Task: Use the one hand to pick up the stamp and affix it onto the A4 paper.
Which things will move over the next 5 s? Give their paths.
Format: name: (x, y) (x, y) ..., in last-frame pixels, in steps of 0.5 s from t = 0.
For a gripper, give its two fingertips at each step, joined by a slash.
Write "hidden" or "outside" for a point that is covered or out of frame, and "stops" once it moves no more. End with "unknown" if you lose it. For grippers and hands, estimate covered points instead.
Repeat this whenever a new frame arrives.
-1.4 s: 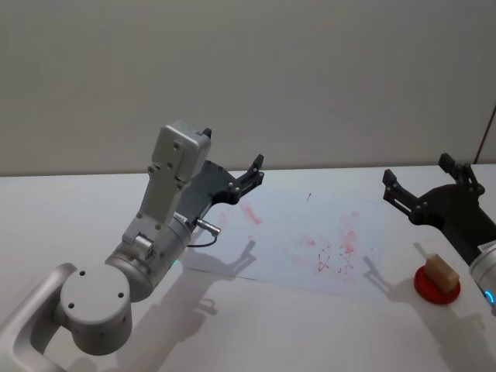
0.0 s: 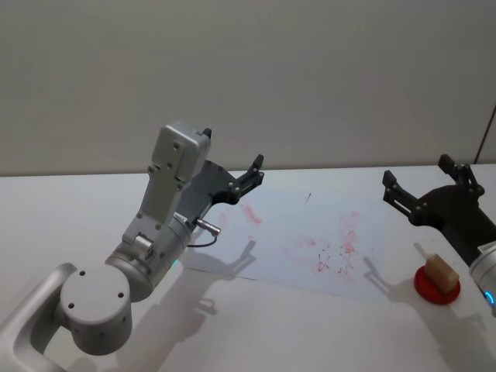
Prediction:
wooden stamp: (441, 274) (441, 274) (441, 274) (441, 274) (441, 274) (440, 275) (439, 275) (424, 264) (371, 242) (337, 241) (331, 254)
robot's right gripper: (387, 178)/(439, 162) (408, 209)/(460, 191) (434, 250)/(486, 230) (427, 280)/(475, 257) (423, 291)/(469, 267) (430, 288)/(456, 274) (438, 285)/(449, 279) (427, 277)/(437, 271) (368, 248)/(378, 242) (333, 251)/(342, 245) (332, 264)/(341, 258)

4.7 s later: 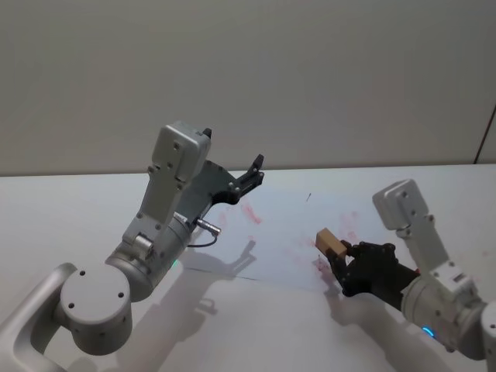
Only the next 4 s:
wooden stamp: (331, 246) (332, 259) (336, 262) (343, 247) (368, 207) (421, 228) (439, 252) (440, 263) (437, 270)
robot's right gripper: (331, 257)/(340, 250) (334, 270)/(343, 264) (339, 279)/(348, 273) (340, 263)/(349, 258) (369, 211)/(380, 207) (422, 244)/(432, 241) (440, 265)/(450, 261) (440, 275)/(452, 270) (428, 283)/(462, 269)

